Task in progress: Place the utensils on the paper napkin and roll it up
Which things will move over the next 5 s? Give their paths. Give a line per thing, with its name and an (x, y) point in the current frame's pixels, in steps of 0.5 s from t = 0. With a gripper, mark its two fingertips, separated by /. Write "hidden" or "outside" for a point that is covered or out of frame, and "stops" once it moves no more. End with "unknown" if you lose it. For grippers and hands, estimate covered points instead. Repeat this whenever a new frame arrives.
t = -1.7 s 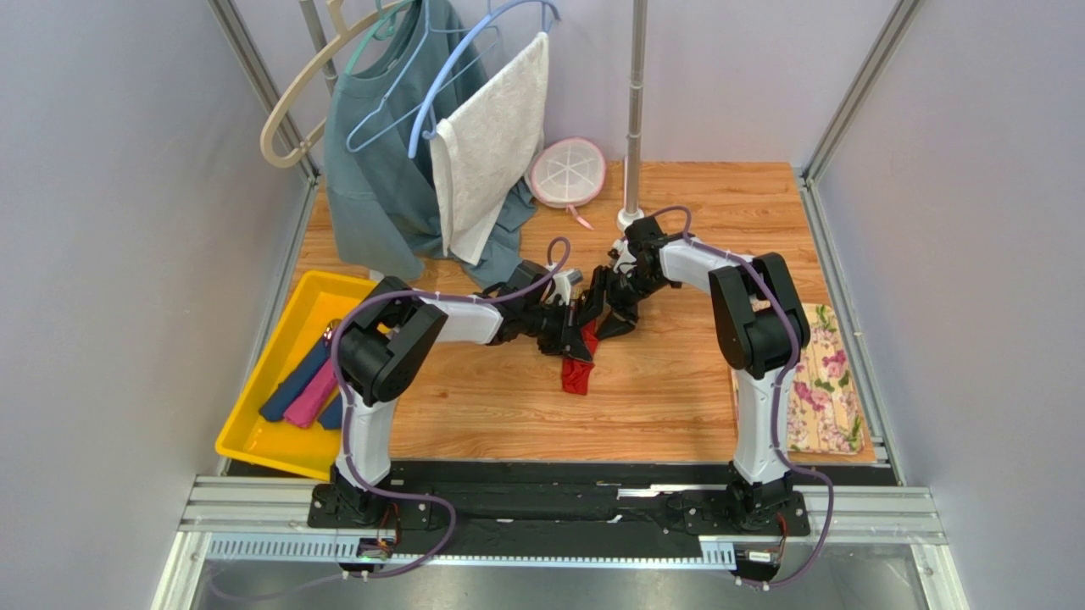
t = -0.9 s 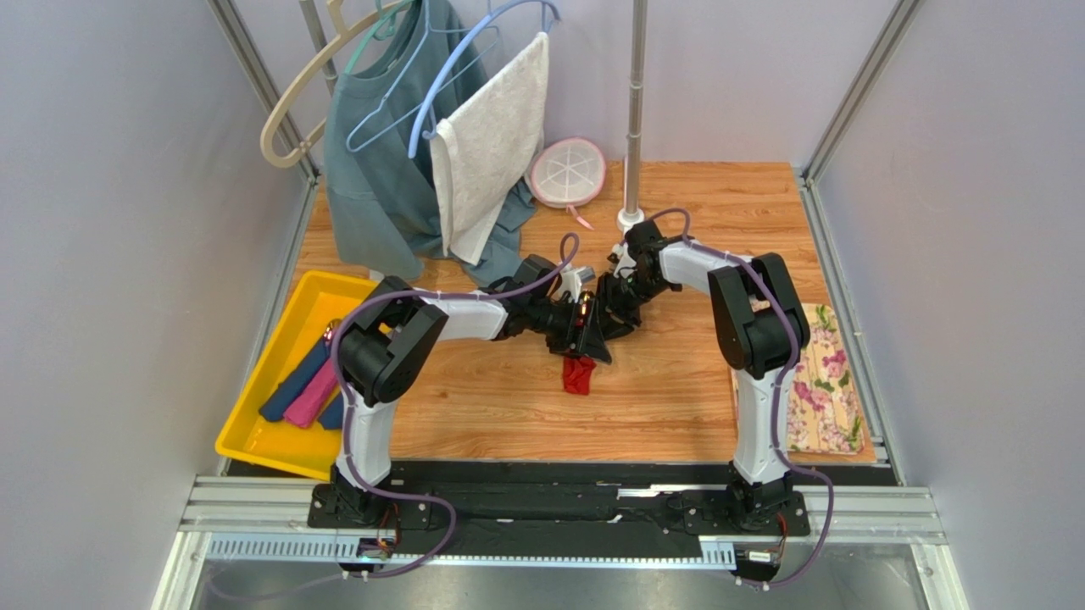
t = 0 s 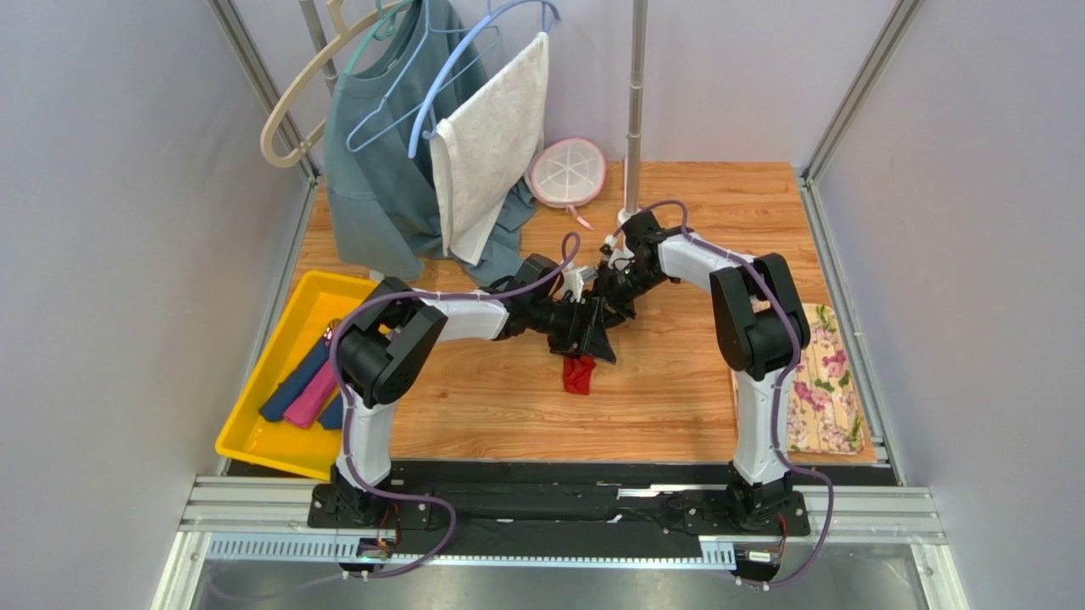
robot's left gripper: (591, 360)/(615, 361) (591, 359)/(615, 361) (585, 347)/(610, 347) (570, 342)/(572, 342) (586, 364)/(586, 364) (589, 366)/(589, 366) (589, 366)/(589, 366) (586, 360)/(589, 359) (580, 364)/(581, 363) (586, 361)/(586, 361) (587, 361)/(588, 359)
robot's right gripper: (580, 331)/(582, 332) (588, 339)/(588, 340) (589, 340)/(589, 340) (589, 340)/(589, 340) (589, 340)/(589, 340) (588, 334)/(594, 336) (587, 336)/(588, 337) (593, 350)/(593, 350) stops

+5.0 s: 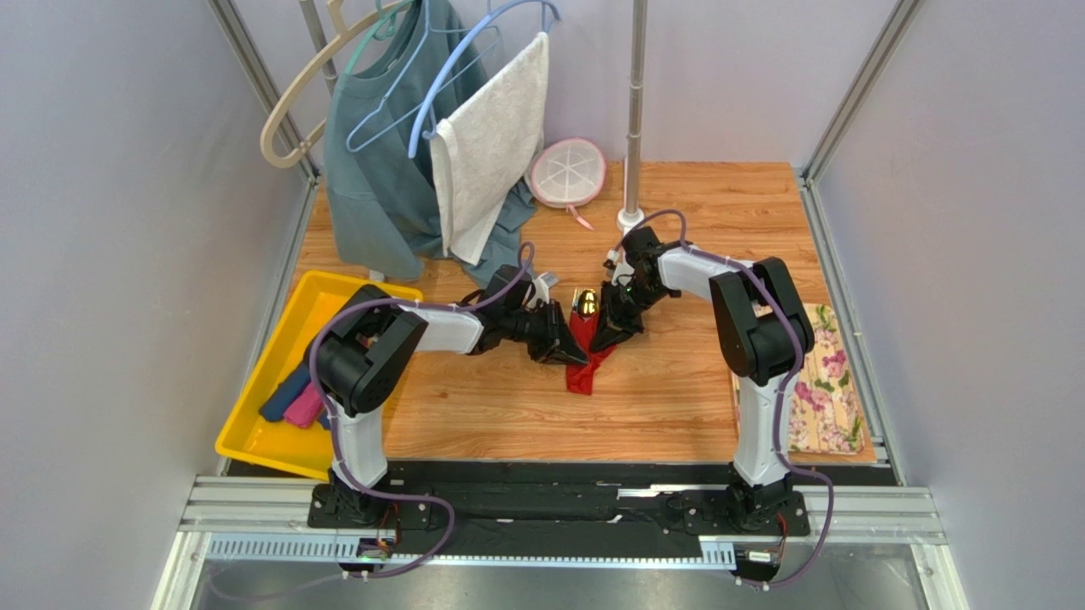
robot's left gripper: (587, 361)/(588, 359) (586, 363)/(586, 362) (589, 389)/(589, 389) (591, 390)/(591, 390) (591, 389)/(591, 389) (592, 369)/(594, 368) (587, 369)/(588, 369) stops
robot's right gripper: (592, 350)/(593, 350) (592, 350)/(593, 350) (592, 350)/(593, 350) (591, 348)/(593, 349) (586, 348)/(587, 349) (591, 364)/(591, 364) (591, 364)/(591, 364) (592, 359)/(596, 361) (591, 320)/(609, 325) (587, 335)/(602, 338) (588, 336)/(595, 338)

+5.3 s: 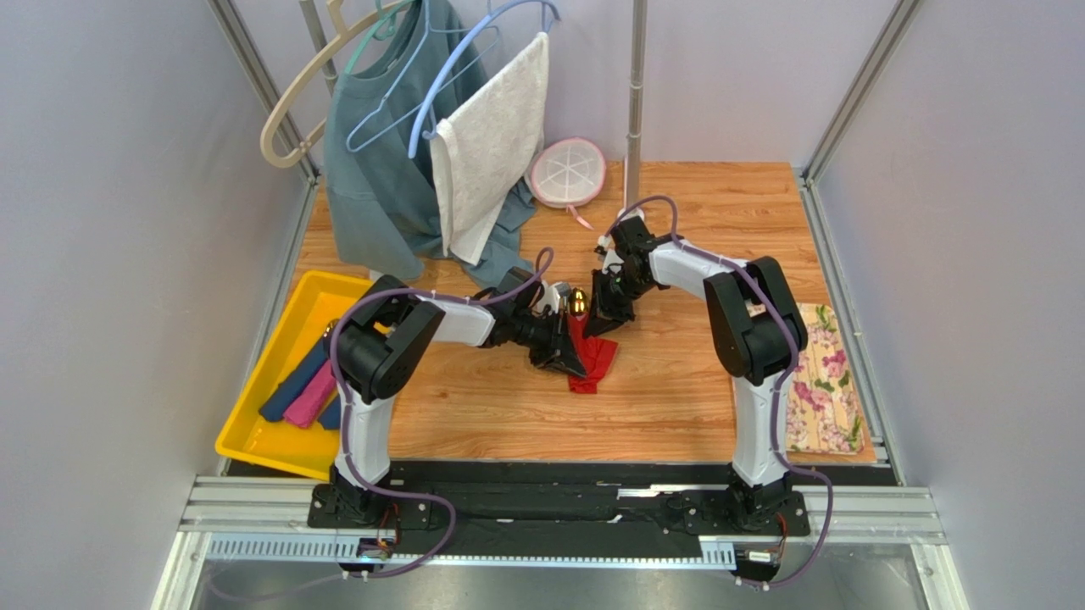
red paper napkin: (588, 354) (583, 352) (578, 343) (575, 324) (562, 317) (544, 332) (534, 345) (530, 348) (527, 347) (524, 336) (521, 317)
gold spoon: (580, 334) (579, 332) (576, 323) (573, 302) (558, 298) (538, 316) (526, 331) (521, 336) (519, 337) (518, 327) (514, 306)
metal fork: (576, 334) (576, 332) (574, 323) (569, 302) (554, 296) (535, 313) (522, 325) (516, 328) (513, 328) (509, 318) (504, 299)
robot's left gripper: (584, 375)/(586, 374) (556, 332)/(584, 331) (505, 296)/(538, 306) (480, 278)/(513, 292) (472, 289)/(493, 310) (499, 307)/(505, 345) (521, 317)/(522, 354) (528, 319)/(529, 350) (530, 327)/(530, 345) (530, 336)/(530, 336) (521, 306)/(521, 306)
robot's right gripper: (585, 336)/(585, 336) (585, 336)/(585, 336) (583, 325)/(583, 325) (578, 302)/(578, 302) (572, 284)/(572, 284) (547, 317)/(547, 317) (534, 331)/(534, 331) (528, 338)/(528, 338) (526, 335)/(526, 335) (526, 330)/(526, 329) (545, 319)/(559, 288)

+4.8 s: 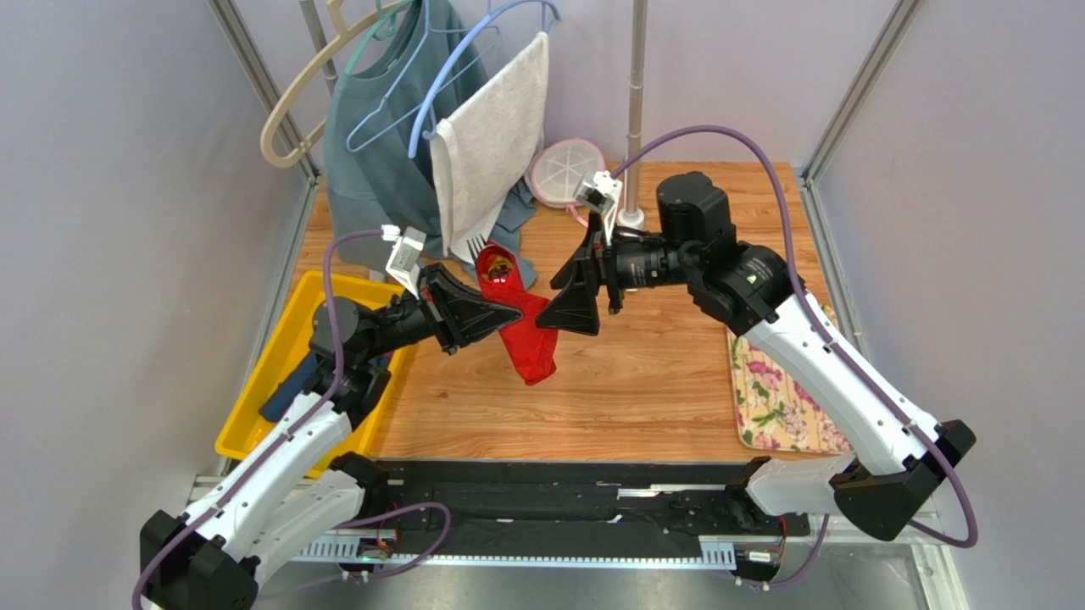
red paper napkin: (520, 319) (523, 315) (526, 314) (521, 294) (519, 285) (519, 285) (520, 285) (523, 286) (519, 287) (517, 292) (520, 297)
gold spoon: (514, 307) (516, 304) (517, 300) (509, 273) (502, 262) (502, 261) (504, 263) (507, 266) (504, 265) (507, 271) (510, 278)
metal fork: (504, 300) (505, 296) (507, 292) (499, 272) (494, 262) (493, 261) (495, 262) (497, 264) (495, 263) (497, 268) (498, 271)
robot's left gripper: (522, 310)/(522, 310) (522, 304)/(522, 304) (523, 301)/(523, 301) (514, 277)/(514, 277) (510, 266)/(510, 266) (511, 266)/(511, 266) (510, 267)/(510, 267) (512, 271)/(512, 271) (512, 270)/(512, 270) (513, 275)/(513, 275) (515, 279)/(515, 279)
robot's right gripper: (535, 321)/(549, 287) (555, 310)/(557, 306) (555, 300)/(555, 300) (556, 299)/(576, 278) (547, 330)/(561, 300) (532, 334)/(538, 318) (539, 329)/(539, 329) (542, 331)/(547, 325) (533, 312)/(552, 288) (520, 294)/(536, 273) (525, 298)/(525, 298)

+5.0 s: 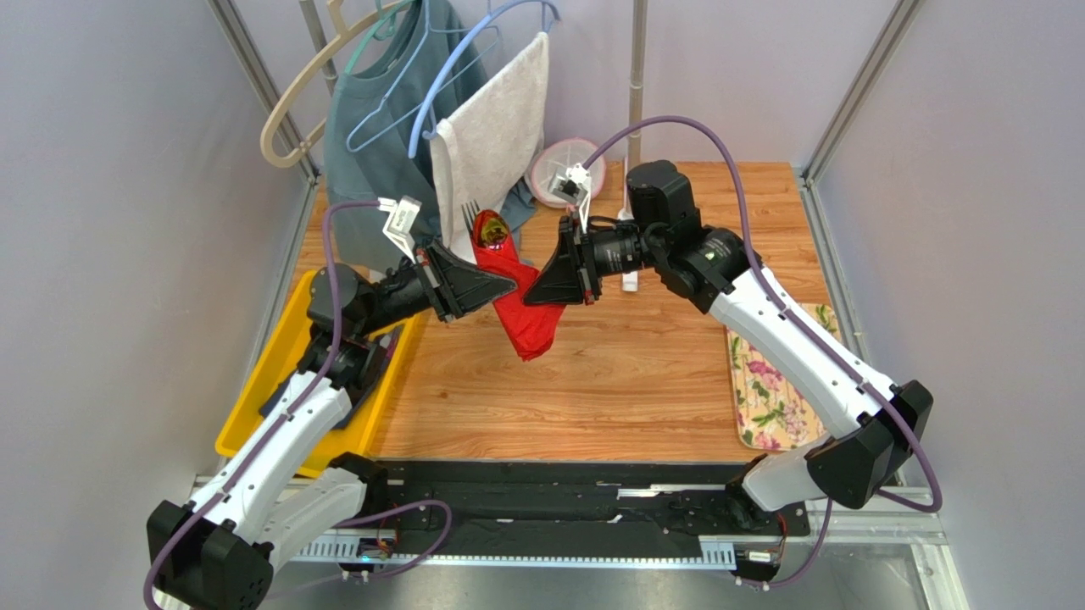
robot's left gripper: (515, 279)/(515, 279) (514, 275)/(515, 278) (516, 271)/(519, 276) (517, 269)/(519, 275) (522, 273)/(525, 279) (524, 276)/(524, 276) (517, 270)/(517, 270) (517, 270)/(517, 270) (519, 271)/(519, 271) (514, 261)/(514, 261) (510, 257)/(510, 257)
robot's right gripper: (525, 298)/(525, 298) (522, 303)/(522, 303) (519, 301)/(519, 301) (522, 305)/(522, 305) (523, 309)/(523, 309) (524, 311)/(524, 311) (549, 312)/(553, 302) (553, 309)/(553, 309) (515, 309)/(515, 309) (544, 286)/(555, 272) (545, 295)/(559, 275)

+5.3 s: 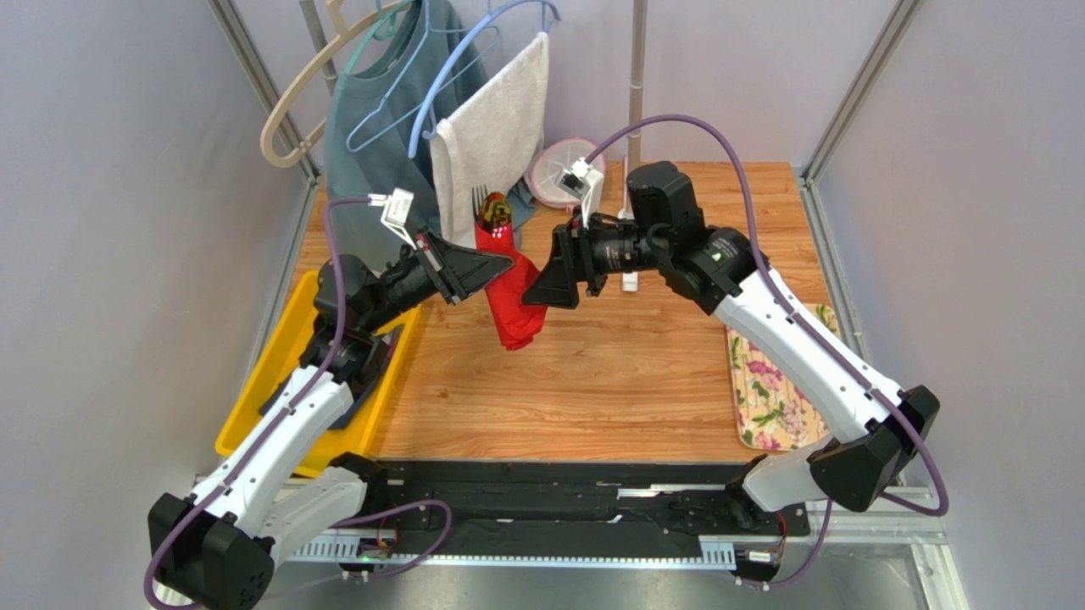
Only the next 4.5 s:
red paper napkin: (510, 286) (507, 288) (507, 288) (504, 290) (504, 260) (492, 263) (490, 263) (487, 259) (481, 256) (457, 276)
gold spoon: (504, 264) (504, 264) (504, 264) (500, 264) (502, 235) (490, 239) (488, 239) (485, 236) (480, 232) (461, 255)
metal fork: (495, 259) (495, 261) (497, 261) (493, 261) (495, 233) (484, 235) (483, 236) (480, 234) (475, 232) (457, 252)
robot's left gripper: (511, 257)/(511, 257) (512, 258)/(512, 258) (512, 258)/(512, 258) (504, 255)/(507, 257) (493, 260)/(499, 260) (497, 256)/(499, 255) (500, 255)/(501, 253) (497, 250)/(497, 250) (492, 247)/(492, 247) (481, 272)/(481, 272)
robot's right gripper: (523, 298)/(538, 281) (505, 304)/(516, 290) (501, 312)/(507, 304) (500, 308)/(500, 308) (497, 282)/(497, 282) (484, 285)/(484, 285) (481, 286)/(481, 286) (481, 293)/(485, 287) (495, 312)/(497, 308) (515, 330)/(527, 316)

